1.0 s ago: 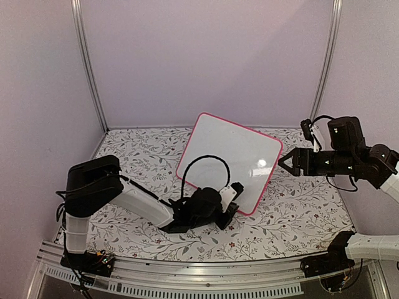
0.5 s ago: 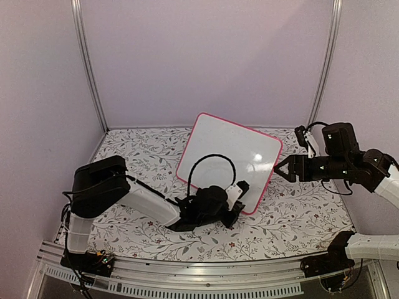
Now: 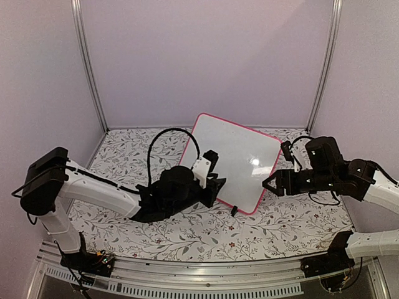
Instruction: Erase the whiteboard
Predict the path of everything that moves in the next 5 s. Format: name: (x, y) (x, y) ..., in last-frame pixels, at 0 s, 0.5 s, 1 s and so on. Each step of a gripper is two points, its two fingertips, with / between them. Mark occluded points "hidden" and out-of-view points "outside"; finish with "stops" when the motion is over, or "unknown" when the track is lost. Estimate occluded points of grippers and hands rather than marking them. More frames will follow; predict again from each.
pink-framed whiteboard: (228, 161) (228, 161) (228, 161) (228, 161) (227, 158) (224, 152) (221, 147) (218, 146) stops
robot's left gripper: (217, 176)/(224, 180) (175, 187)/(184, 190) (160, 191)/(169, 193) (149, 189)/(159, 190) (150, 191)/(160, 192) (151, 191)/(161, 192) (152, 193)/(162, 194) (153, 193)/(163, 195) (142, 194)/(163, 197) (125, 191)/(149, 194) (107, 185)/(128, 185)
robot's right gripper: (264, 183)/(278, 182) (242, 207)/(257, 204) (221, 219)/(236, 217) (224, 216)/(237, 214) (231, 209)/(240, 208) (238, 195)/(245, 195) (246, 184)/(253, 183) (246, 177)/(255, 176) (246, 183)/(269, 178) (273, 168)/(297, 168) (293, 162)/(316, 167)

